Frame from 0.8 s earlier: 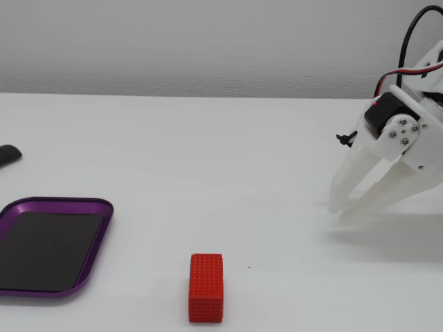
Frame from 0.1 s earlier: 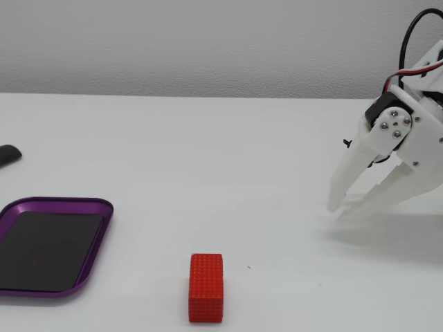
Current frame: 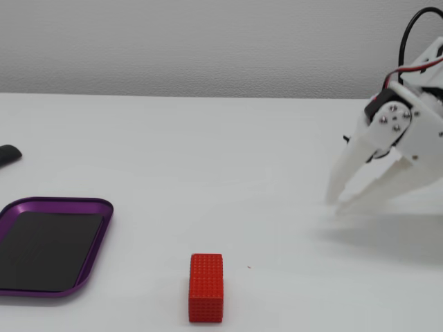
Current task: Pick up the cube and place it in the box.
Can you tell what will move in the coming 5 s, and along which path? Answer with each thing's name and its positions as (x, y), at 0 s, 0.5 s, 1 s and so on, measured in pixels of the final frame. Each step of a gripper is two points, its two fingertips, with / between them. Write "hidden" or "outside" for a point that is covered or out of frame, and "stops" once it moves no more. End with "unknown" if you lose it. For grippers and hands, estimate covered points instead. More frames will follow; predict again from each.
red cube: (206, 288) (206, 288) (206, 288) (206, 288) (194, 234) (175, 144) (155, 54) (109, 71) (66, 133) (59, 155) (51, 179)
white robot gripper: (329, 203)/(338, 214) (301, 177)/(323, 185) (205, 204)/(290, 222) (139, 252)/(259, 275) (129, 214)/(235, 236) (123, 127)/(209, 149) (117, 39)/(183, 61) (82, 61)/(130, 83) (43, 127)/(81, 150) (34, 151)/(77, 170) (27, 172)/(74, 188)

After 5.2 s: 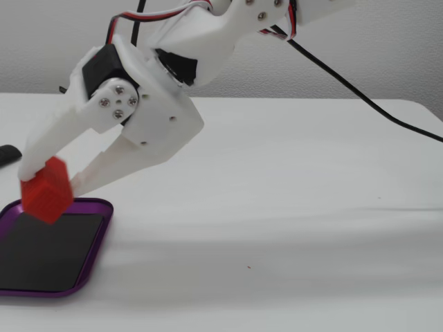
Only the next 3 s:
red cube: (47, 190) (36, 210) (25, 231) (14, 252) stops
white robot gripper: (24, 178)/(70, 194) (126, 119)/(167, 143) (229, 59)/(265, 91) (332, 0)/(363, 39) (324, 119)/(361, 161) (326, 181)/(361, 207) (337, 221)/(364, 234)

